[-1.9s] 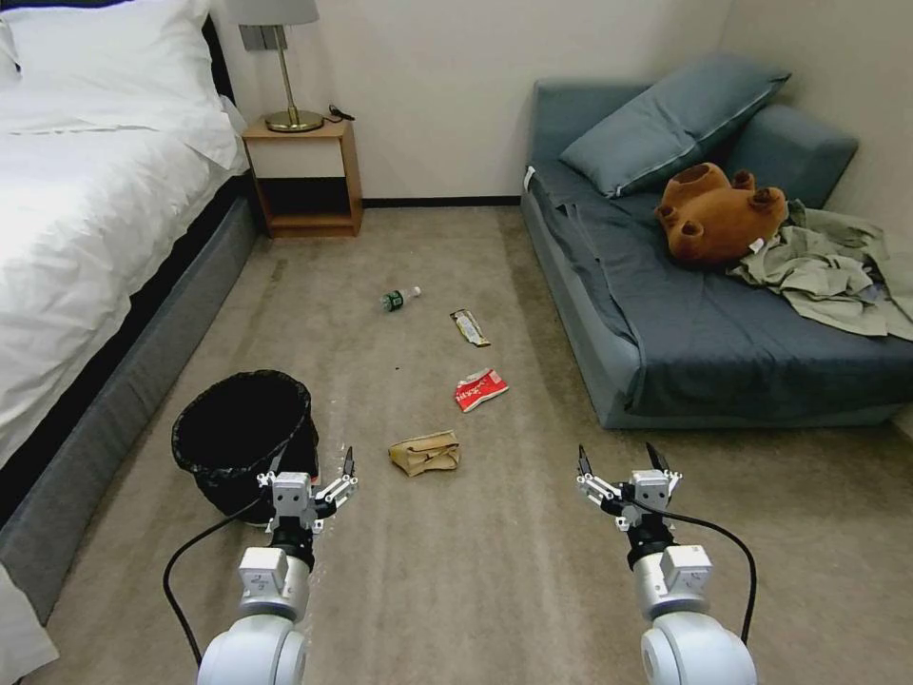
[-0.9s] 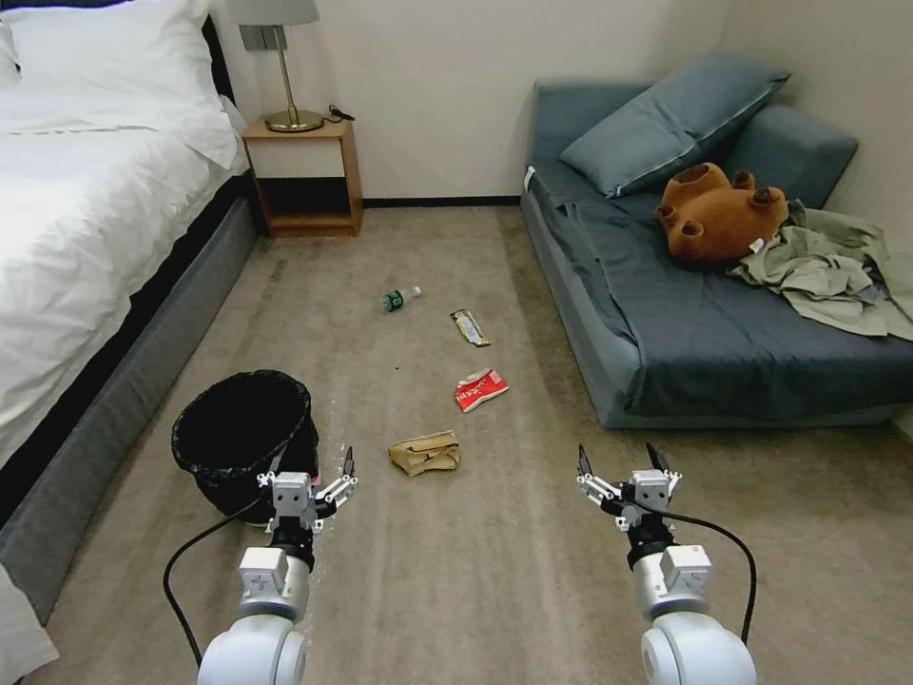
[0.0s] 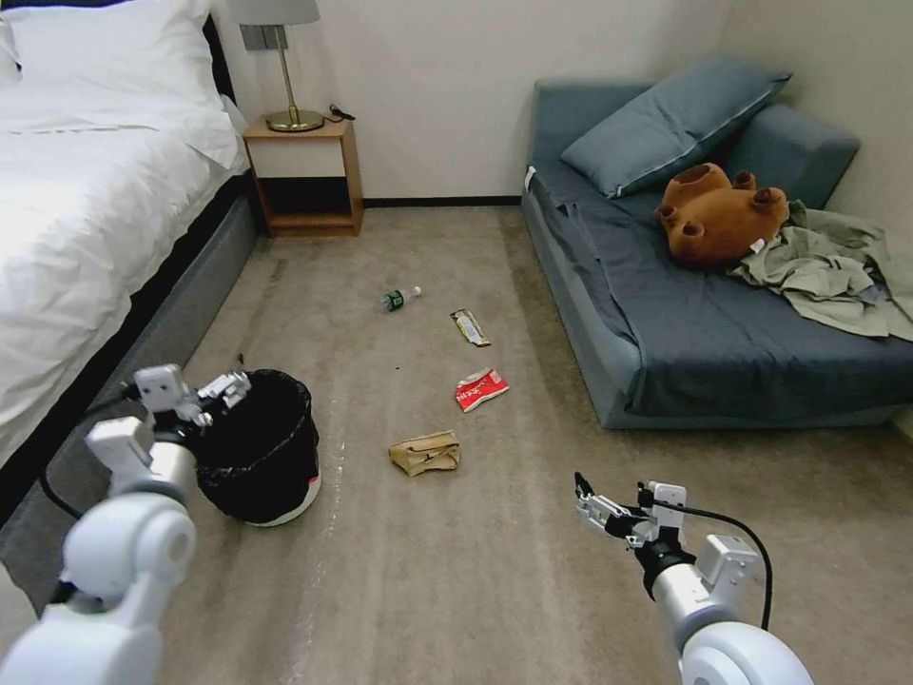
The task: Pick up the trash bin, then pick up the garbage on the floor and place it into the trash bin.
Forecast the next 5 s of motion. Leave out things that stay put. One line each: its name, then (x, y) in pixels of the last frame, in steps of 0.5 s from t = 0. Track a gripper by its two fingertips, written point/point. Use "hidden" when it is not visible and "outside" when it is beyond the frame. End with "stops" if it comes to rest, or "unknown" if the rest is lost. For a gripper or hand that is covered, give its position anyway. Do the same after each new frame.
black trash bin: (247, 448) (247, 448) (247, 448) (247, 448) (247, 448) (249, 448) (250, 448) (248, 444) (241, 433) (234, 422) (232, 405)
robot's left gripper: (173, 375)/(243, 362) (130, 350)/(203, 337) (117, 367)/(190, 353) (79, 396)/(151, 383) (96, 431)/(164, 417) (136, 443)/(196, 432) (158, 451)/(213, 439) (180, 442)/(205, 437) (181, 436)/(190, 434) (174, 408)/(177, 407) (166, 372)/(170, 372)
robot's right gripper: (639, 485)/(577, 475) (641, 480)/(580, 469) (641, 481)/(580, 470) (625, 481)/(567, 471) (613, 482)/(555, 473) (610, 484)/(553, 476) (600, 486)/(544, 478) (596, 484)/(541, 477) (592, 487)/(537, 479) (591, 489)/(536, 481) (592, 470)/(537, 465)

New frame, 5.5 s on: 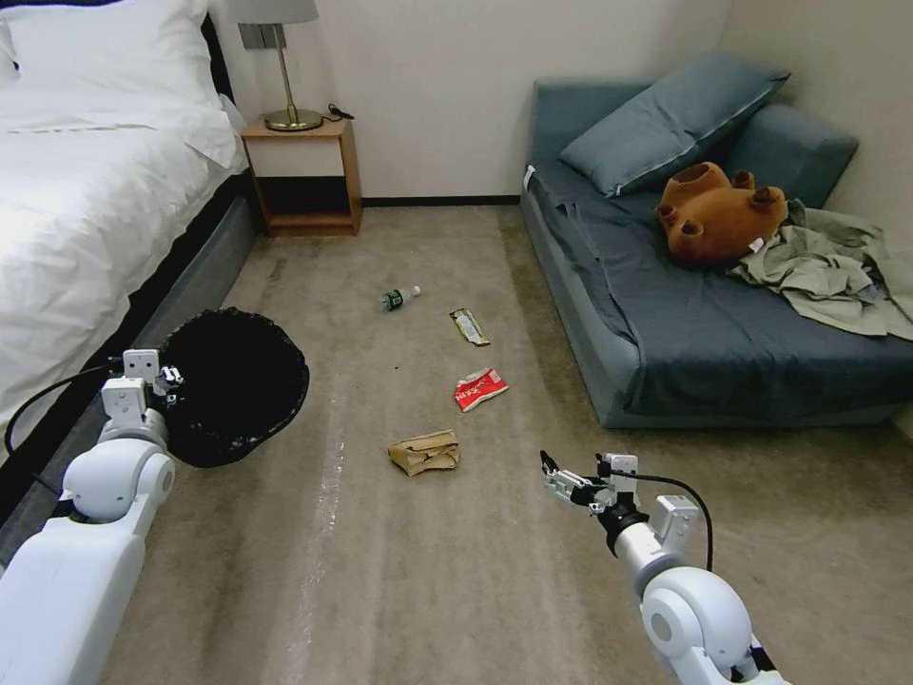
black trash bin: (231, 387) (218, 378) (221, 380) (225, 385) (228, 389) (230, 394) (232, 398) (233, 400) (233, 400) (235, 404) (242, 412)
brown paper bag: (425, 454) (425, 454) (424, 457) (424, 473) (423, 494) (422, 518) (421, 541) (420, 570) (418, 603) (418, 625) (418, 625)
red and white wrapper: (481, 390) (481, 390) (479, 392) (481, 405) (483, 420) (484, 438) (486, 455) (487, 476) (488, 499) (491, 514) (491, 514)
yellow and silver wrapper: (469, 328) (469, 328) (469, 330) (470, 339) (471, 350) (472, 362) (473, 373) (475, 387) (476, 402) (476, 411) (476, 411)
robot's left gripper: (161, 359)/(164, 358) (148, 347)/(152, 348) (151, 350)/(154, 350) (155, 356)/(158, 356) (159, 360)/(162, 360) (166, 367)/(170, 367) (165, 369)/(169, 370) (162, 368)/(165, 368) (165, 370)/(168, 370) (167, 374)/(170, 374) (173, 380)/(176, 380)
robot's right gripper: (597, 456)/(543, 453) (597, 459)/(543, 456) (599, 462)/(545, 459) (599, 465)/(544, 463) (595, 467)/(542, 465) (585, 472)/(532, 471) (578, 473)/(526, 473) (577, 475)/(525, 475) (568, 479)/(517, 481) (555, 481)/(505, 485) (514, 476)/(472, 507)

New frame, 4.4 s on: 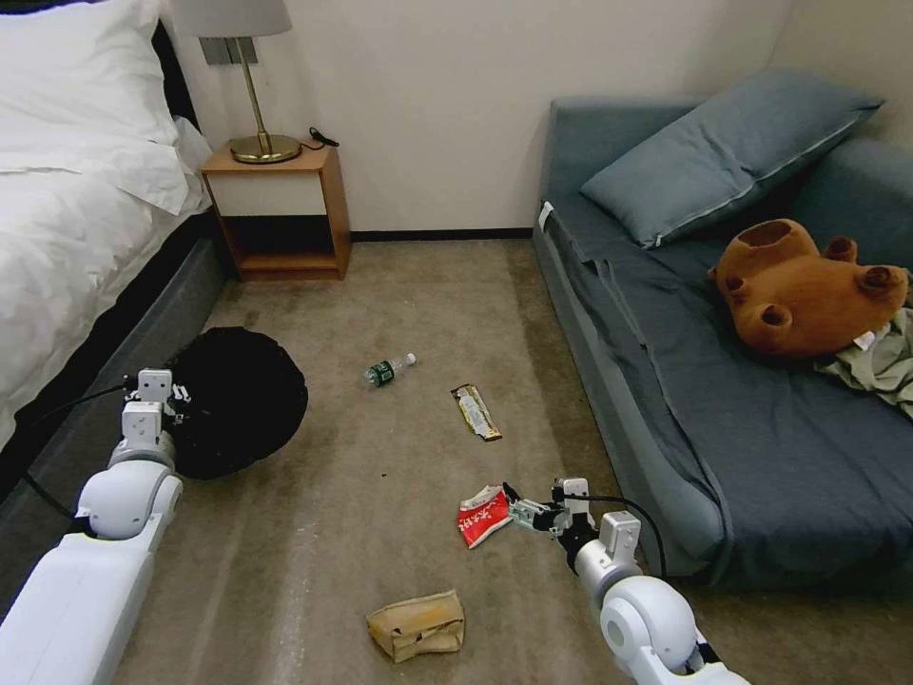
black trash bin: (234, 402) (238, 410) (255, 420) (251, 448) (257, 440) (258, 444) (260, 445) (262, 446) (262, 448) (287, 440) (306, 432)
brown paper bag: (418, 625) (418, 625) (418, 625) (418, 625) (418, 625) (418, 625) (419, 620) (427, 593) (439, 552) (413, 425) (347, 396)
robot's left gripper: (167, 374)/(171, 374) (170, 380)/(173, 380) (193, 387)/(196, 388) (188, 421)/(192, 422) (197, 413)/(200, 413) (198, 415)/(201, 415) (202, 417)/(205, 418) (203, 420)/(206, 420) (204, 421)/(208, 421) (233, 410)/(236, 411) (250, 400)/(253, 401)
robot's right gripper: (557, 482)/(507, 485) (525, 471)/(481, 496) (486, 524)/(460, 575) (458, 553)/(443, 614) (450, 561)/(442, 622) (440, 580)/(435, 642) (447, 585)/(446, 625) (453, 600)/(453, 607) (470, 539)/(470, 539) (453, 422)/(453, 423) (398, 380)/(398, 380)

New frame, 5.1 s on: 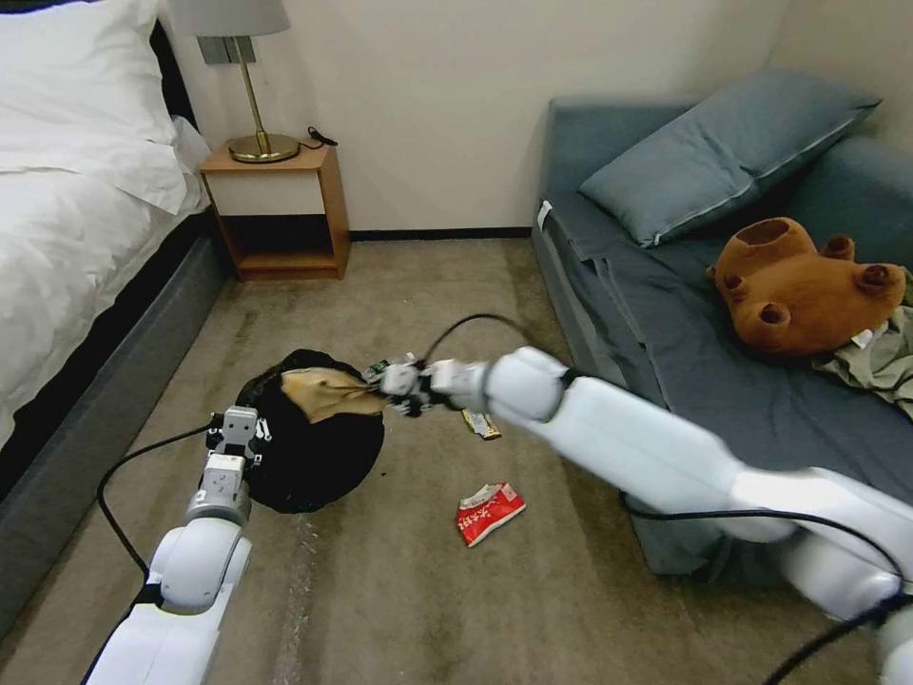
black trash bin: (310, 431) (307, 433) (305, 435) (302, 437) (305, 444) (311, 444) (310, 455) (310, 462) (315, 458) (331, 445) (348, 445)
brown paper bag: (332, 394) (317, 413) (302, 432) (287, 451) (290, 459) (296, 459) (294, 470) (294, 476) (300, 471) (314, 461) (332, 459)
red and white wrapper: (491, 514) (491, 514) (491, 514) (491, 514) (491, 514) (491, 514) (490, 514) (486, 508) (485, 481) (484, 414) (429, 363)
robot's left gripper: (251, 400)/(254, 401) (249, 404)/(252, 405) (255, 406)/(258, 407) (245, 407)/(248, 408) (249, 415)/(252, 415) (254, 415)/(258, 416) (256, 425)/(259, 425) (250, 434)/(253, 435) (257, 430)/(260, 431) (275, 417)/(278, 417) (296, 415)/(299, 415)
robot's right gripper: (378, 387)/(378, 387) (334, 421)/(334, 422) (340, 406)/(334, 439) (409, 387)/(397, 439) (499, 432)/(502, 479) (478, 464)/(482, 511) (472, 482)/(473, 525) (475, 497)/(475, 514) (480, 481)/(480, 481) (479, 416)/(479, 416) (421, 362)/(421, 362)

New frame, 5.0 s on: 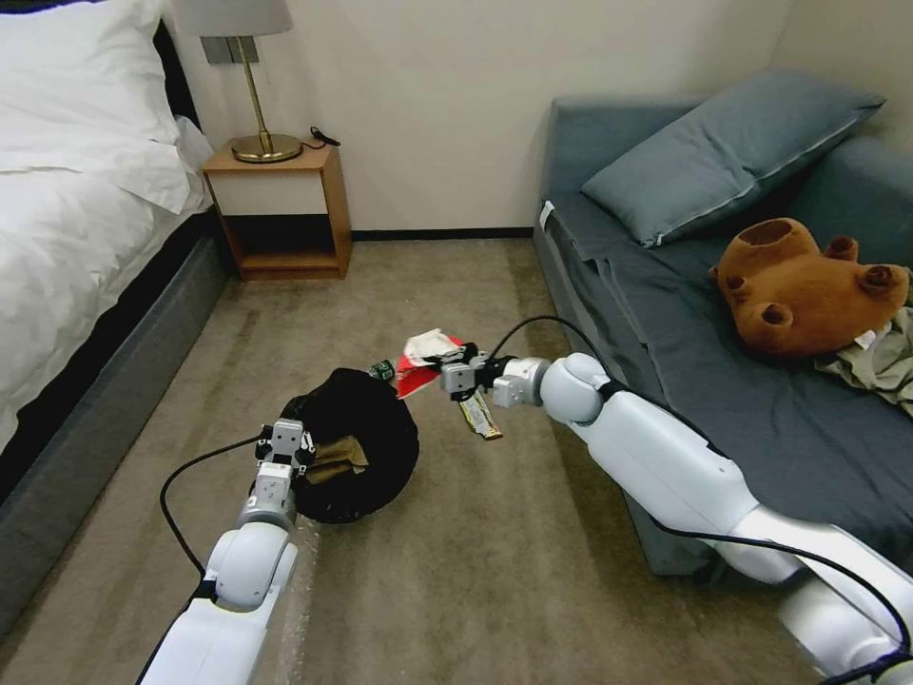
black trash bin: (348, 445) (354, 445) (355, 447) (348, 445) (304, 424) (266, 416) (256, 419) (257, 428) (256, 433) (255, 440) (254, 446)
brown paper bag: (332, 459) (341, 458) (341, 459) (334, 457) (294, 440) (258, 432) (250, 433) (251, 442) (249, 448) (248, 453) (248, 457)
red and white wrapper: (429, 363) (375, 409) (351, 442) (332, 463) (290, 446) (253, 439) (242, 442) (242, 451) (242, 456) (241, 462) (239, 467)
yellow and silver wrapper: (476, 411) (476, 411) (476, 411) (476, 411) hidden (476, 411) (476, 411) (477, 413) (477, 424) (478, 440) (479, 465)
robot's left gripper: (296, 415)/(299, 415) (300, 416)/(303, 416) (305, 417)/(308, 417) (301, 420)/(303, 420) (250, 402)/(253, 402) (205, 389)/(208, 389) (189, 394)/(192, 394) (192, 404)/(195, 404) (189, 414)/(192, 414) (192, 415)/(195, 415) (187, 424)/(190, 424)
robot's right gripper: (421, 362)/(421, 362) (360, 413)/(360, 413) (361, 430)/(362, 435) (350, 417)/(350, 452) (381, 325)/(351, 376) (462, 375)/(422, 401) (490, 410)/(451, 430) (492, 406)/(452, 423) (495, 406)/(456, 423) (496, 409)/(457, 426) (491, 411)/(452, 430)

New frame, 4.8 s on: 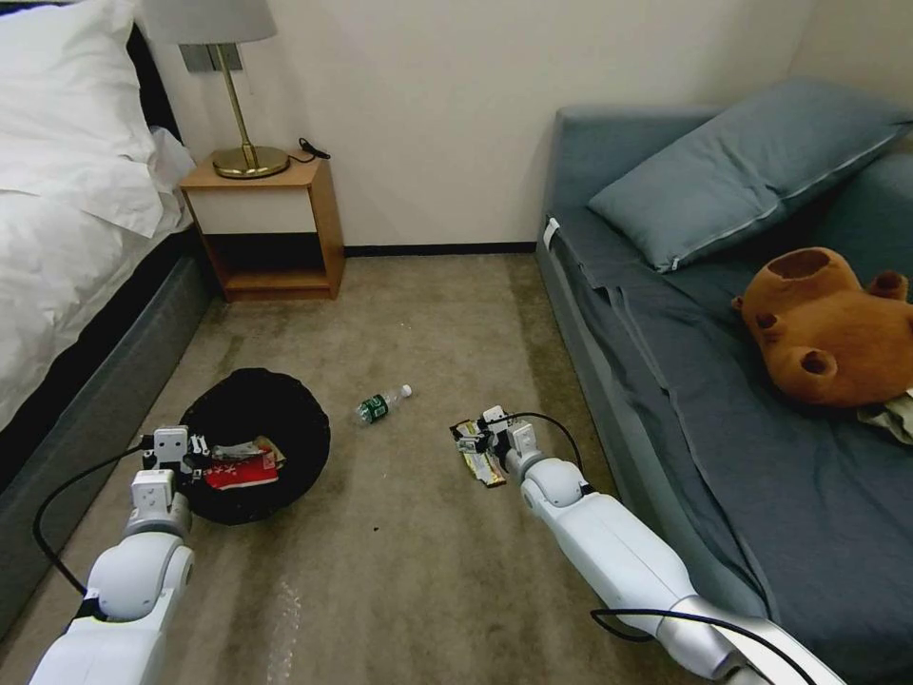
yellow and silver wrapper: (478, 454) (480, 481) (482, 513) (484, 547) (484, 551) (484, 551) (484, 551) (484, 551) (481, 554) (478, 531) (475, 507)
robot's right gripper: (492, 411)/(453, 429) (490, 412)/(451, 431) (487, 415)/(449, 435) (485, 418)/(448, 439) (481, 421)/(444, 443) (473, 458)/(437, 483) (476, 498)/(440, 527) (484, 509)/(449, 538) (479, 521)/(451, 545) (471, 537)/(462, 544) (469, 519)/(469, 519)

